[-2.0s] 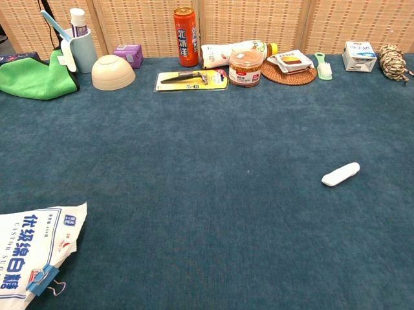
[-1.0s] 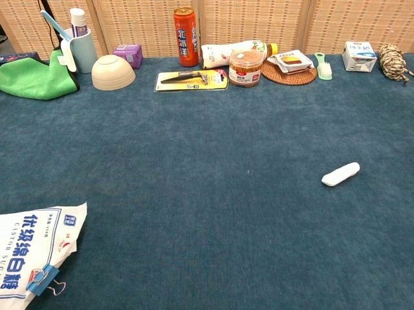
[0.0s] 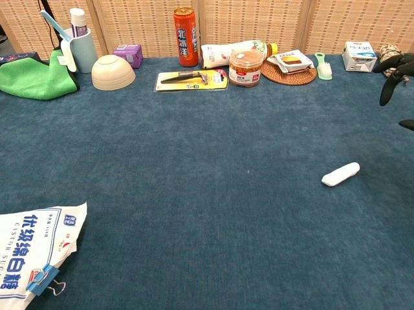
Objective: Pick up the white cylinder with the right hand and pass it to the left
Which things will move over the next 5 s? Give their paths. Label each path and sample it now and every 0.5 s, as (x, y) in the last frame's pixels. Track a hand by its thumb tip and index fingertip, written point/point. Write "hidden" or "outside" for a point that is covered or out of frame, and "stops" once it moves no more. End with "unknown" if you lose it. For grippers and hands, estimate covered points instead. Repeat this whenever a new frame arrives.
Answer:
white clay cylinder: (341, 174) (341, 174) (341, 174) (341, 174) (341, 175) (343, 176) (344, 175) (338, 161) (320, 141) (287, 134) (267, 139)
left robot hand: outside outside outside outside outside outside outside outside (19, 110)/(57, 57) (97, 129)/(119, 100) (141, 135)/(162, 109)
right robot hand: (400, 123)/(382, 105) (378, 139)/(364, 124) (362, 157)/(349, 143) (356, 169)/(343, 156) (353, 173)/(343, 162) (352, 176)/(346, 167) (351, 177)/(347, 167) (345, 165)/(343, 155) (327, 147)/(326, 136) (294, 143)/(295, 131) (275, 148)/(276, 136)

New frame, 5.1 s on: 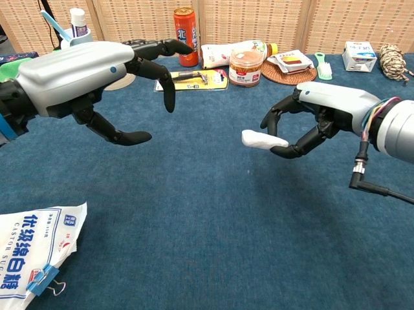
white clay cylinder: (263, 140) (252, 140) (243, 143) (234, 147) (230, 148) (230, 149) (231, 147) (234, 143) (237, 139) (243, 135) (241, 125)
left robot hand: (150, 136)/(170, 111) (180, 144)/(203, 117) (195, 149)/(220, 122) (205, 154)/(229, 129) (212, 160)/(230, 139) (220, 161)/(232, 144) (223, 158)/(230, 143) (222, 152)/(229, 139) (222, 146)/(228, 133) (221, 139)/(226, 129) (206, 127)/(206, 120)
right robot hand: (271, 149)/(272, 138) (259, 150)/(261, 138) (250, 153)/(253, 141) (242, 156)/(245, 145) (237, 158)/(240, 145) (237, 159)/(241, 147) (240, 156)/(244, 145) (245, 152)/(251, 141) (253, 148)/(258, 138) (264, 143)/(269, 133) (281, 138)/(286, 130)

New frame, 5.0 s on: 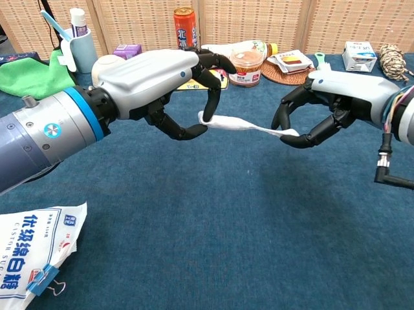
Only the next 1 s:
white clay cylinder: (241, 125) (215, 101) (177, 74)
left robot hand: (206, 127)/(206, 120) (191, 110)/(177, 110) (157, 81)/(142, 82)
right robot hand: (281, 138)/(286, 130) (296, 132)/(302, 124) (319, 134)/(331, 125)

